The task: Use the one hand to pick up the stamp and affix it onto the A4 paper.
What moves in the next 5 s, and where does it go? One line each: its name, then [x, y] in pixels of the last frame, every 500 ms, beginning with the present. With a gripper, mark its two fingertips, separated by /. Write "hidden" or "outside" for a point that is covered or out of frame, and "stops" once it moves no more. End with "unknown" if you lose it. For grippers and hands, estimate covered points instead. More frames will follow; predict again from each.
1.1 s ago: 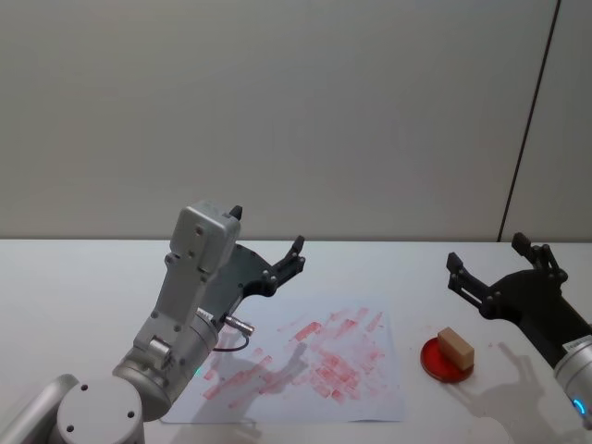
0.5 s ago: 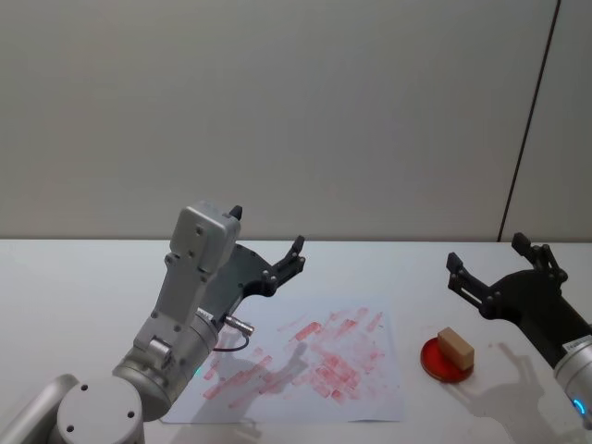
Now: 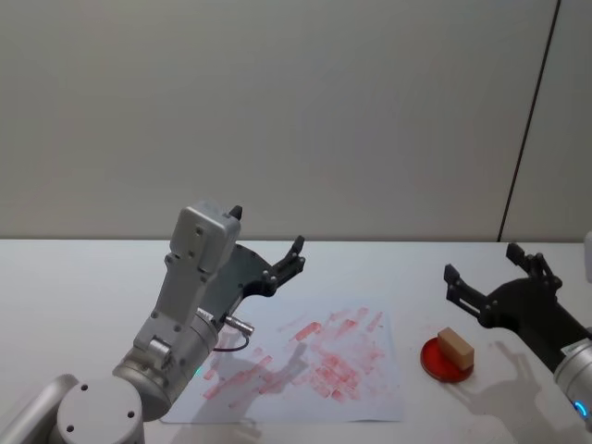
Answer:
wooden block stamp: [455, 349] [455, 349] [455, 349] [456, 348] [456, 347] [454, 344] [434, 332] [404, 340] [395, 360] [387, 380] [384, 388]
robot's right gripper: [444, 281]/[501, 260] [442, 319]/[493, 292] [437, 350]/[485, 320] [433, 367]/[480, 336] [441, 366]/[468, 349] [450, 356]/[461, 349] [428, 342]/[439, 335] [394, 356]/[404, 348] [381, 386]/[391, 377] [381, 402]/[390, 393] [382, 407]/[391, 398]

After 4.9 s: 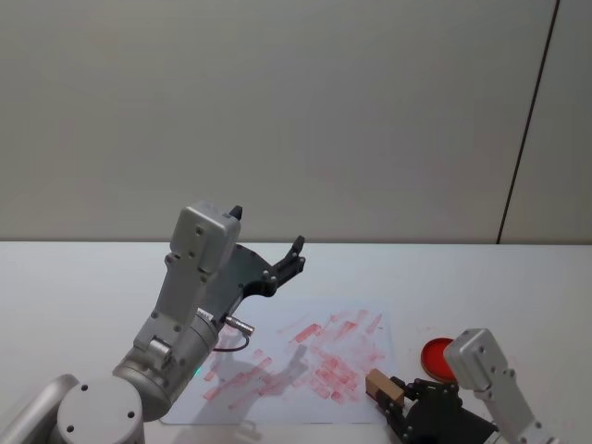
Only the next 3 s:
wooden block stamp: [384, 389] [387, 384] [408, 327] [430, 330] [451, 333] [450, 345] [452, 346]
robot's right gripper: [382, 407]/[391, 397] [383, 399]/[393, 390] [403, 342]/[414, 335] [432, 335]/[442, 328] [446, 347]/[456, 340] [445, 359]/[456, 351] [432, 364]/[464, 342]

